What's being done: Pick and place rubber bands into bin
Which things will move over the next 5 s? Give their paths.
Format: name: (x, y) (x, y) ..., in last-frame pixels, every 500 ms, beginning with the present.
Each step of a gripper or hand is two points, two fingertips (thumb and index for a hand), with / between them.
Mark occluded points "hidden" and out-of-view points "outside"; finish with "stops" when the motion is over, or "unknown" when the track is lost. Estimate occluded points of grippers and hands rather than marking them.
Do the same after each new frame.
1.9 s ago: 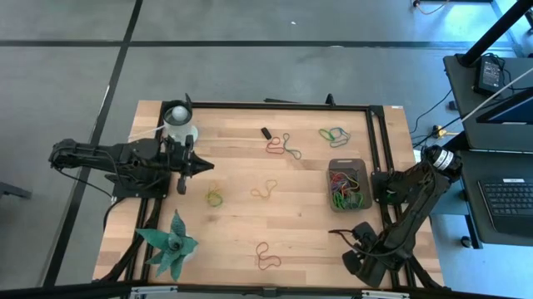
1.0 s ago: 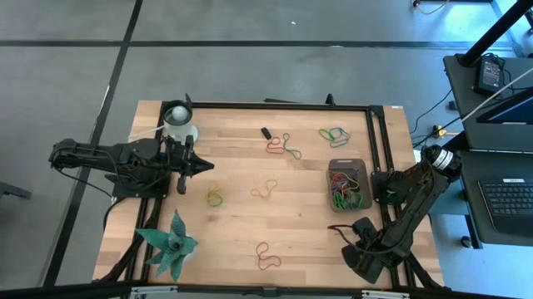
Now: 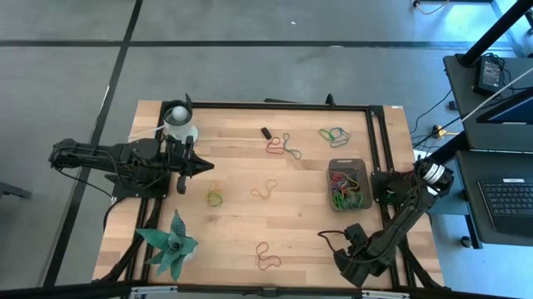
black rubber band: hidden hidden hidden hidden hidden (369, 225) hidden hidden hidden hidden (353, 199)
robot's right gripper: (358, 253)/(362, 252) (364, 250)/(364, 250) (357, 251)/(360, 250) (358, 255)/(362, 254) (357, 254)/(358, 253) (342, 240)/(342, 240) (348, 191)/(348, 191) (358, 199)/(358, 199) (356, 198)/(358, 197) (356, 192)/(360, 189) (340, 180)/(342, 176)

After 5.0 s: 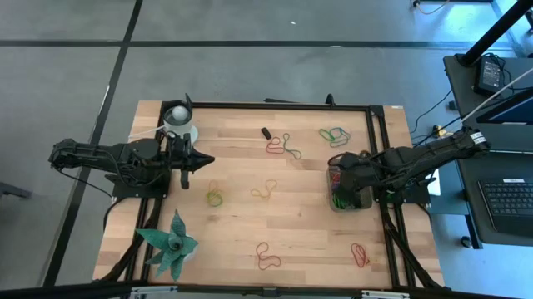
yellow rubber band: (264, 189) (264, 189) (264, 189) (264, 189) hidden hidden hidden hidden hidden (351, 185) hidden
robot's right gripper: (340, 180)/(342, 176) (310, 172)/(312, 167) (279, 160)/(281, 152) (261, 172)/(264, 159) (263, 193)/(262, 181) (264, 201)/(264, 192) (264, 196)/(264, 196) (270, 185)/(270, 185) (304, 170)/(304, 170) (346, 169)/(346, 169) (349, 183)/(351, 182)

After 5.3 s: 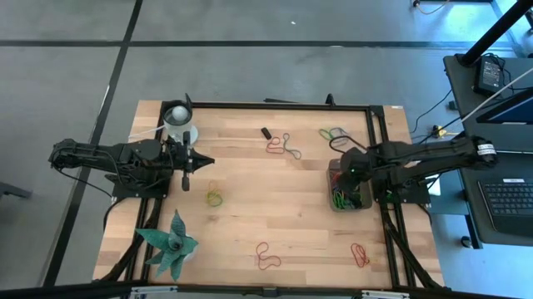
robot's left gripper: (215, 161)/(215, 161) (216, 159)/(216, 160) (231, 157)/(231, 157) (233, 165)/(233, 165) (216, 169)/(218, 171) (209, 185)/(212, 189) (217, 194)/(219, 197) (224, 196)/(223, 200) (225, 195)/(222, 201) (218, 196)/(215, 200) (228, 200)/(228, 200)
robot's right gripper: (347, 180)/(352, 177) (352, 178)/(357, 174) (357, 167)/(357, 165) (362, 164)/(362, 163) stops

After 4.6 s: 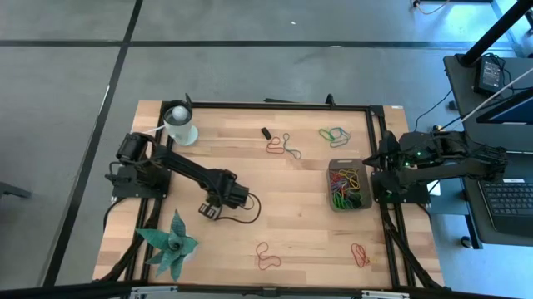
robot's left gripper: (219, 196)/(216, 200) (233, 200)/(233, 200) (261, 183)/(261, 183) (309, 158)/(309, 158) (346, 168)/(346, 168) (345, 177)/(344, 182) (336, 166)/(335, 175) (315, 157)/(315, 159) (287, 167)/(287, 167) (251, 163)/(251, 163) (232, 152)/(232, 152)
robot's right gripper: (362, 164)/(362, 163) (362, 164)/(362, 163) (360, 165)/(360, 165) (358, 166)/(358, 165) (358, 166)/(358, 165) (358, 166)/(358, 165) (357, 165)/(357, 165) (354, 164)/(354, 163) (341, 153)/(341, 153) (318, 117)/(319, 117) (319, 112)/(322, 111)

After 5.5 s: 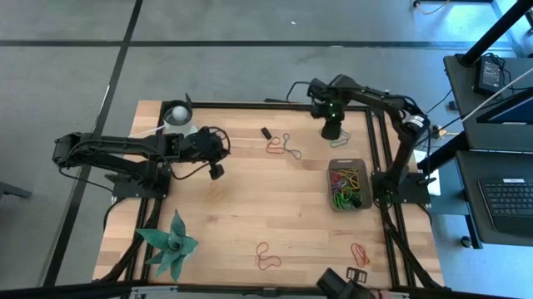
hand on the right: (365, 297)/(373, 291) (358, 288)/(367, 274) (357, 287)/(366, 275) (355, 292)/(364, 282) (360, 294)/(370, 283) (358, 290)/(366, 277) (357, 291)/(365, 278) (357, 291)/(365, 278) (356, 289)/(364, 276) (357, 292)/(364, 280) (360, 295)/(368, 285)

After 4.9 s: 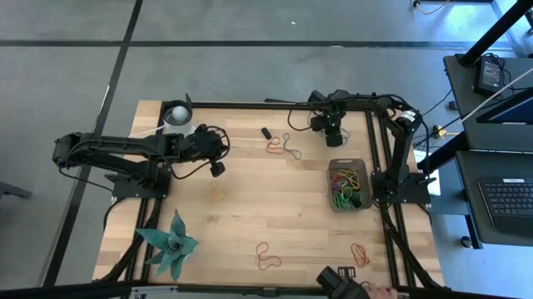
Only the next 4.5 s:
robot's left gripper: (228, 148)/(228, 148) (229, 148)/(229, 148) (229, 149)/(229, 149) (233, 147)/(233, 147) (235, 145)/(235, 145) (235, 145)/(235, 145) (237, 145)/(237, 145) (238, 151)/(238, 151) (220, 158)/(220, 158) (211, 170)/(216, 174)
robot's right gripper: (333, 136)/(332, 134) (336, 126)/(336, 126) (340, 122)/(340, 122) (349, 150)/(349, 150) (346, 178)/(346, 178) (345, 182)/(349, 179) (342, 174)/(345, 170) (341, 166)/(342, 161) stops

